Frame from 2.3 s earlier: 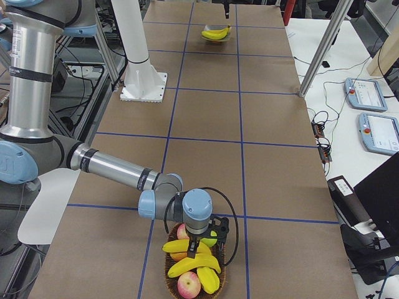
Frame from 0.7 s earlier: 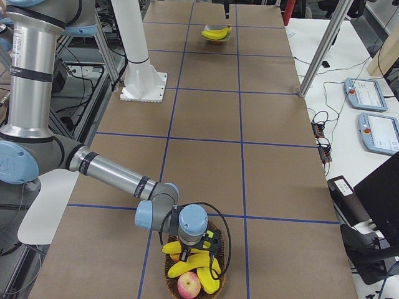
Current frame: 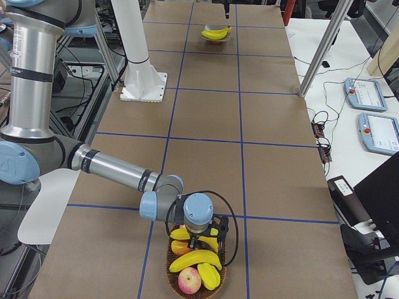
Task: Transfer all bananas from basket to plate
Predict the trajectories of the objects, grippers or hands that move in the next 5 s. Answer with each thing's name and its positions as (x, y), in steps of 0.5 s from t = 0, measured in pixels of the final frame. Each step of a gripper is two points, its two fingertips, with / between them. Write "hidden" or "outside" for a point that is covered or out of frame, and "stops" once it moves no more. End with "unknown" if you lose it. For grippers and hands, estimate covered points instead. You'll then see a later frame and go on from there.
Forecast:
yellow banana: (195, 237) (213, 209) (230, 179) (240, 142) (234, 96) (230, 71) (227, 59) (225, 47) (224, 44) stops
robot's left gripper: (226, 15)/(227, 18) (227, 16)/(228, 19) (236, 19)/(238, 21) (236, 33)/(240, 34) (234, 41)/(240, 41) (232, 49)/(239, 46) (230, 47)/(238, 41) (231, 47)/(238, 38) (228, 48)/(235, 39) (224, 48)/(232, 39) (225, 49)/(230, 43)
robot's right gripper: (197, 227)/(194, 238) (207, 205)/(205, 216) (231, 170)/(229, 180) (239, 118)/(238, 127) (231, 82)/(230, 90) (222, 59)/(221, 67) (220, 49)/(220, 58) (219, 42)/(218, 51) (219, 38)/(218, 47) stops

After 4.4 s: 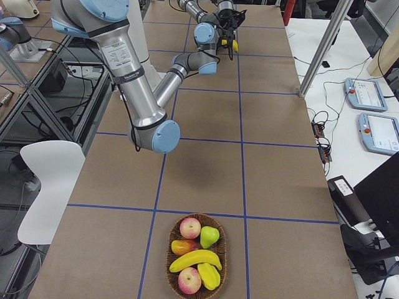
yellow banana: (224, 43) (224, 43) (223, 42) (221, 39) (220, 36) (218, 34) stops
robot's left gripper: (225, 47)/(233, 39) (224, 49)/(231, 41) (225, 49)/(229, 44) (227, 45)/(231, 41) (225, 40)/(228, 38) (225, 37)/(226, 37) (220, 33)/(222, 34) (220, 33)/(221, 35) (220, 33)/(222, 35) (220, 31)/(221, 35) (221, 26)/(223, 30)
robot's right gripper: (219, 37)/(218, 46) (219, 37)/(218, 46) (218, 35)/(217, 48) (217, 45)/(217, 63) (225, 66)/(223, 84) (232, 87)/(231, 105) (232, 93)/(232, 111) (233, 94)/(233, 112) stops

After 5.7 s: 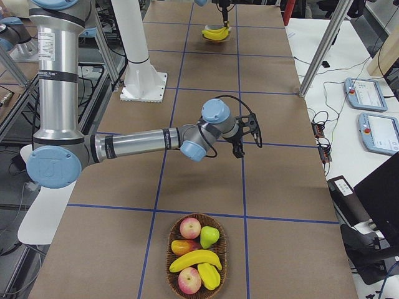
yellow banana: (196, 259) (196, 259) (196, 259) (196, 259) (194, 259) (193, 259) (202, 243) (212, 227) (222, 182) (231, 133) (234, 98)
robot's left gripper: (224, 22)/(225, 26) (225, 19)/(224, 24) (223, 18)/(222, 23) (222, 18)/(222, 22) (223, 18)/(222, 22) (223, 18)/(222, 22) (223, 18)/(223, 22) (225, 19)/(226, 22) (230, 22)/(232, 24) (231, 34)/(233, 36) (226, 42)/(227, 42)
robot's right gripper: (240, 133)/(243, 152) (227, 174)/(229, 195) (210, 215)/(211, 238) (200, 237)/(201, 261) (196, 242)/(196, 264) (194, 247)/(196, 265) (201, 250)/(203, 260) (219, 225)/(221, 236) (236, 178)/(236, 188) (245, 126)/(244, 133) (237, 92)/(236, 98)

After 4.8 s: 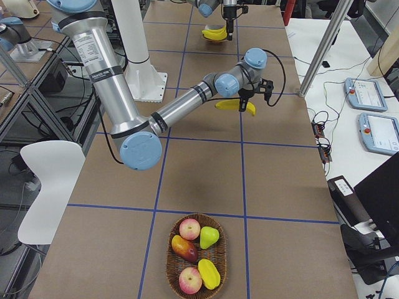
yellow banana: (236, 105) (230, 87) (224, 71) (223, 66) (221, 61) (221, 60) (221, 59) (221, 56) (222, 47) (223, 37) (226, 30)
robot's left gripper: (228, 40)/(229, 40) (225, 45)/(225, 44) (222, 51)/(220, 48) (219, 54)/(217, 50) (216, 56)/(213, 52) (215, 57)/(211, 54) (215, 58)/(212, 55) (214, 58)/(213, 57) (215, 56)/(214, 55) (223, 40)/(223, 39) (225, 31)/(225, 33)
robot's right gripper: (241, 102)/(240, 109) (233, 81)/(232, 88) (228, 68)/(227, 75) (226, 59)/(224, 65) (226, 56)/(224, 63) (225, 55)/(224, 62) (225, 54)/(223, 61) (225, 53)/(223, 60) (229, 52)/(227, 68) (239, 74)/(236, 90) (244, 83)/(240, 100)

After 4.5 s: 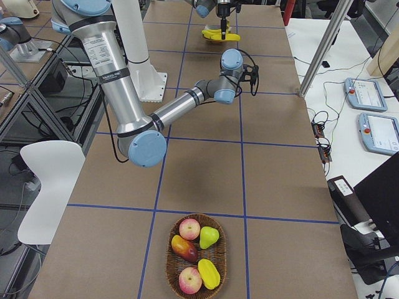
yellow banana: (223, 37) (226, 29) (222, 21) (218, 16) (216, 18) (215, 20) (214, 24) stops
robot's left gripper: (223, 39)/(223, 39) (225, 31)/(225, 33) (220, 19)/(219, 22) (215, 14)/(214, 18) (213, 17)/(213, 20) (213, 19)/(212, 22) (211, 22)/(210, 26) (211, 22)/(210, 26) (211, 22)/(209, 27) (213, 20)/(210, 29) (223, 14)/(219, 24)
robot's right gripper: (239, 74)/(236, 91) (244, 83)/(240, 100) (246, 86)/(242, 102) (247, 88)/(243, 104) (246, 91)/(243, 107) (246, 91)/(243, 107) (247, 91)/(243, 107) (247, 91)/(243, 107) (247, 89)/(244, 106) stops

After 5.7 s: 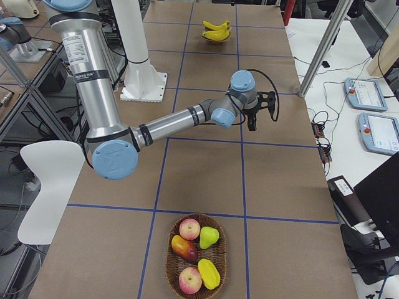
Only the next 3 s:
robot's left gripper: outside/(231, 5) outside outside outside stops
robot's right gripper: (255, 110)/(254, 127) (247, 140)/(249, 159) (239, 159)/(243, 178) (232, 169)/(237, 188) (230, 168)/(235, 188) (231, 167)/(236, 186) (234, 162)/(240, 181)

